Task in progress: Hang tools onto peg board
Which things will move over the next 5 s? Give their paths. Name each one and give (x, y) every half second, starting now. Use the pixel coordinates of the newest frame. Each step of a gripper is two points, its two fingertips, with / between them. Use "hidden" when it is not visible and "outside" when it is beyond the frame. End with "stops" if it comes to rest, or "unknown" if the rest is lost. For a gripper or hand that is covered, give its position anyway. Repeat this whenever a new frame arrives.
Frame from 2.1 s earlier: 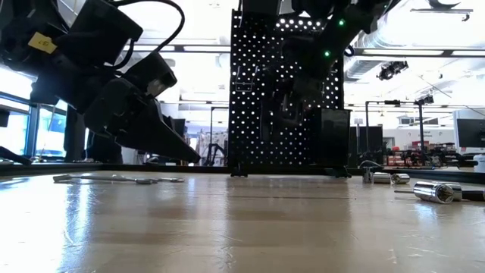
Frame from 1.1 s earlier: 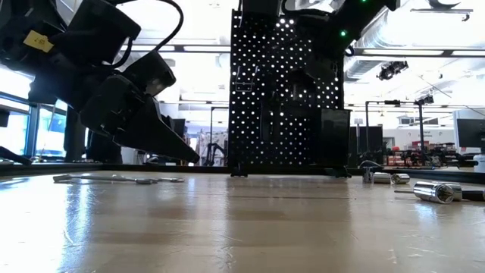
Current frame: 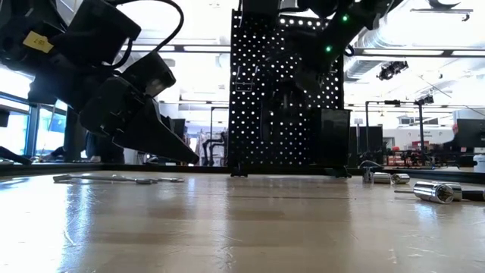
robot's left gripper: (197, 160)/(193, 159) (197, 160)/(193, 159) (197, 160)/(192, 159) (196, 161)/(192, 161) (196, 161)/(192, 160) (196, 161)/(192, 160) (196, 161)/(192, 160) (196, 162)/(191, 161) (196, 162)/(190, 161) (192, 156)/(183, 152) (121, 152)/(108, 150)
robot's right gripper: (290, 92)/(293, 85) (295, 102)/(298, 96) (294, 103)/(296, 96) (294, 103)/(297, 94) (296, 102)/(299, 93) (296, 98)/(299, 88) (300, 94)/(302, 84) (310, 86)/(311, 76) (354, 95)/(352, 90) (433, 84)/(419, 91) outside

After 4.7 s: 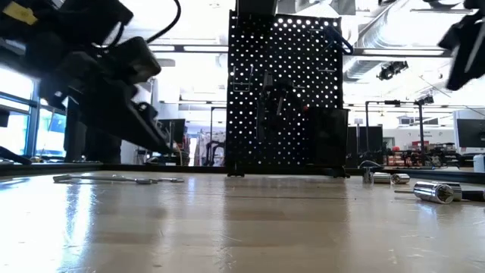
large silver combination wrench: (105, 180) (105, 180) (105, 180) (110, 179) (120, 174) (133, 180) (137, 180) (139, 180) (141, 179) (146, 177) (150, 175)
robot's left gripper: (169, 151)/(158, 148) (111, 163)/(98, 164) (119, 183)/(111, 186) (112, 190)/(110, 191) (131, 170)/(131, 170) (142, 155)/(141, 155) (118, 173)/(114, 173) (134, 174)/(122, 177) (131, 193)/(129, 193) (139, 183)/(138, 183) (149, 172)/(149, 172)
robot's right gripper: (475, 77)/(455, 89) outside outside outside (471, 78)/(453, 88) (350, 121)/(349, 121) (257, 135)/(262, 135) (233, 116)/(239, 119) (215, 134)/(222, 137) (204, 173)/(211, 170) (205, 176)/(211, 173)

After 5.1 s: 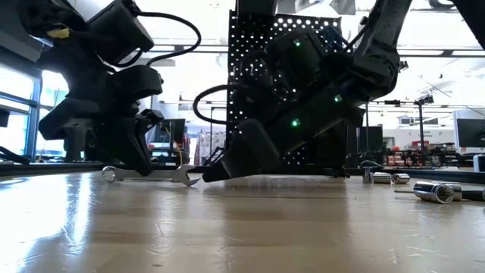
large silver combination wrench: (151, 174) (153, 173) (152, 173) (147, 175) (149, 169) (180, 146) hidden hidden hidden hidden hidden
robot's left gripper: (149, 172)/(149, 172) (153, 169)/(153, 169) (150, 170)/(150, 170) (147, 171)/(147, 171) (156, 152)/(156, 152) (151, 0)/(151, 0) (147, 6)/outside outside outside outside outside
robot's right gripper: (204, 175)/(210, 172) (200, 170)/(205, 169) (160, 185)/(170, 182) (167, 188)/(168, 188) (173, 189)/(173, 189) (193, 119)/(193, 119) outside/(234, 0) outside outside outside outside

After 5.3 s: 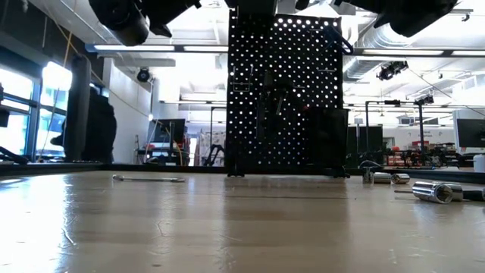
large silver combination wrench: hidden hidden hidden hidden (246, 39) (234, 60) (228, 80) (230, 88) (231, 90) (229, 93) (234, 100)
robot's left gripper: outside outside outside outside (258, 15)/(258, 15) (241, 71)/(241, 70) (232, 82)/(232, 82) (238, 90)/(238, 90) (238, 93)/(238, 93) (235, 96)/(235, 96) (237, 105)/(237, 105)

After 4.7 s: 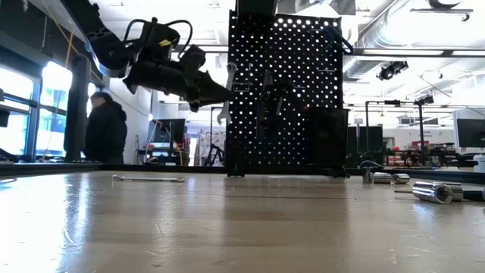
large silver combination wrench: (228, 94) (239, 104) stops
small silver combination wrench: (149, 179) (149, 179) (149, 179) (149, 179) (149, 179) (149, 179) (149, 179) (149, 179) (155, 179) (161, 180) (163, 180)
robot's left gripper: (234, 97)/(234, 97) (245, 107)/(245, 107) (245, 107)/(245, 106) (244, 108)/(246, 106) (239, 102)/(242, 96) (215, 98)/(215, 91) (161, 153)/(154, 149) (152, 174)/(147, 175) (155, 186)/(155, 186) (167, 176)/(167, 176) (172, 170)/(172, 170)
robot's right gripper: outside outside outside outside outside outside (326, 1)/(326, 8) (316, 36)/(316, 41) (306, 42)/(306, 47) (301, 77)/(303, 79) (267, 117)/(269, 118)

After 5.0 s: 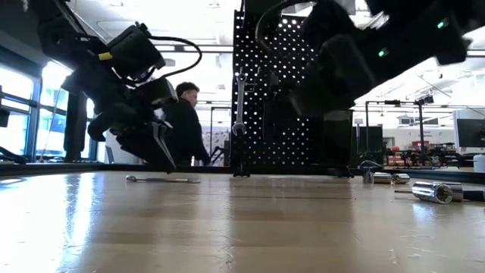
small silver combination wrench: (163, 180) (163, 180) (177, 181) (179, 181) (179, 181) (189, 181) (202, 183) (215, 184) (221, 184) stops
robot's left gripper: (172, 170)/(172, 170) (161, 179)/(157, 180) (176, 179)/(176, 179) (185, 169)/(185, 169) (173, 156)/(170, 156) (164, 172)/(158, 173) (170, 186)/(159, 186) (175, 182)/(174, 182) (180, 175)/(180, 175) (191, 172)/(190, 172) (199, 166)/(188, 167)
robot's right gripper: (267, 117)/(269, 118) (239, 132)/(243, 133) (230, 142)/(234, 143) (196, 167)/(202, 164) (200, 188)/(204, 186) (208, 202)/(209, 202) (225, 203)/(225, 203) (233, 179)/(234, 178) (222, 178)/(225, 177) (227, 194)/(227, 194) (230, 186)/(230, 186)

